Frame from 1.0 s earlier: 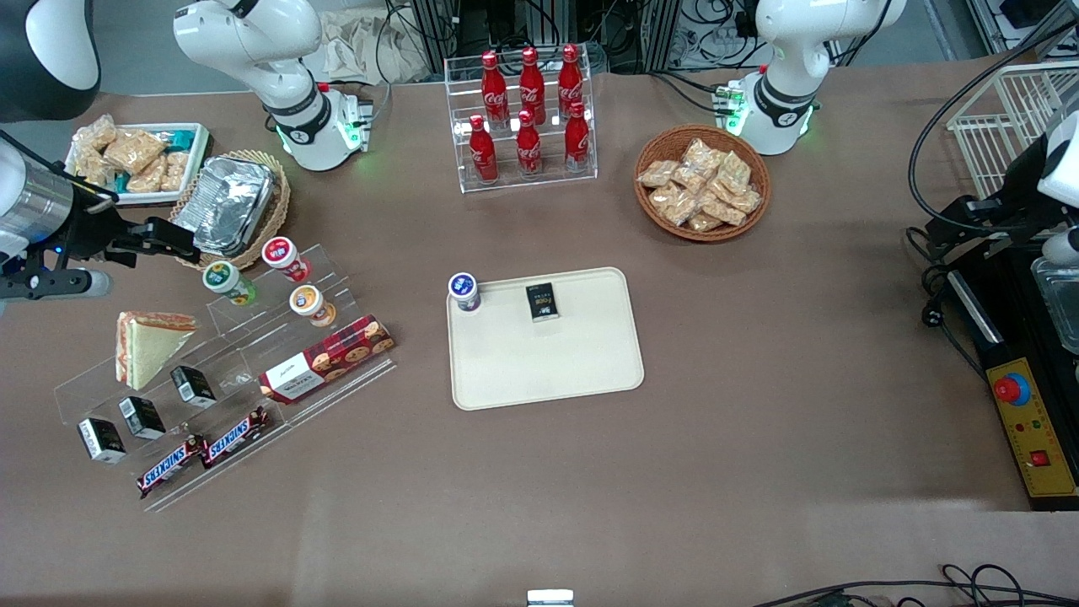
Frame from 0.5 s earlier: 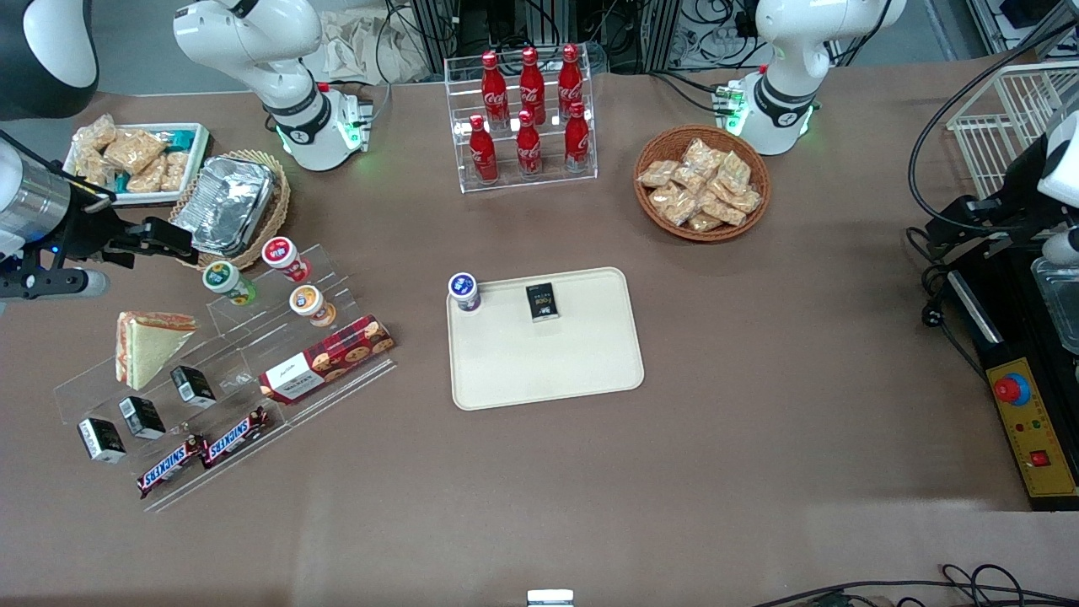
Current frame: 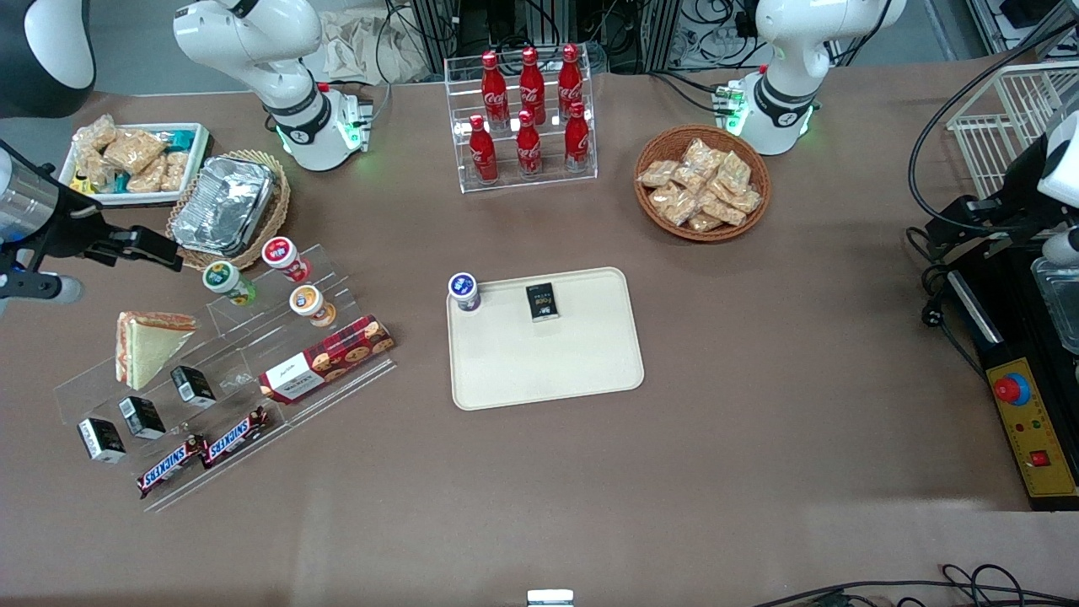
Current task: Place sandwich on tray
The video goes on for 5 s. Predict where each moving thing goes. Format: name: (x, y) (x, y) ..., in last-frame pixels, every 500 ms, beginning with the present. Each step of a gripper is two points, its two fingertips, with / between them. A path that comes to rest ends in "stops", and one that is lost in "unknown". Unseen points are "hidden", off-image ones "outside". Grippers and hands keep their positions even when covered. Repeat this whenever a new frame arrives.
black robot gripper: (182, 268)/(177, 251) (140, 286)/(142, 275) (109, 312)/(116, 302) (98, 339)/(113, 326) (118, 350)/(133, 338) (139, 357)/(154, 346) (146, 358)/(161, 346) (149, 355)/(164, 343) (145, 354)/(159, 343) (136, 350)/(147, 339) (140, 338)/(145, 323)

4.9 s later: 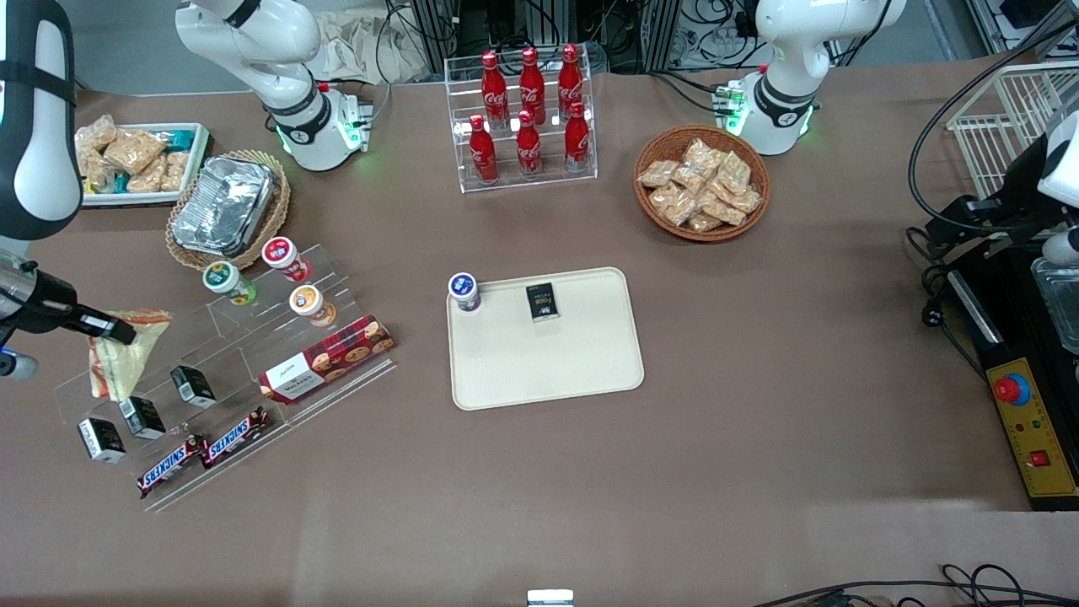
wrapped triangular sandwich: (123, 349) (166, 346) (264, 346) (407, 347) (516, 356) (549, 364) stops
black robot gripper: (128, 342)/(135, 330) (171, 328)/(170, 304) (253, 317)/(261, 289) (395, 328)/(406, 304) (501, 346)/(514, 326) (532, 362)/(542, 345) (538, 368)/(545, 352) (539, 368)/(546, 353) (536, 373)/(544, 354) (532, 378)/(544, 351) (499, 374)/(513, 348)

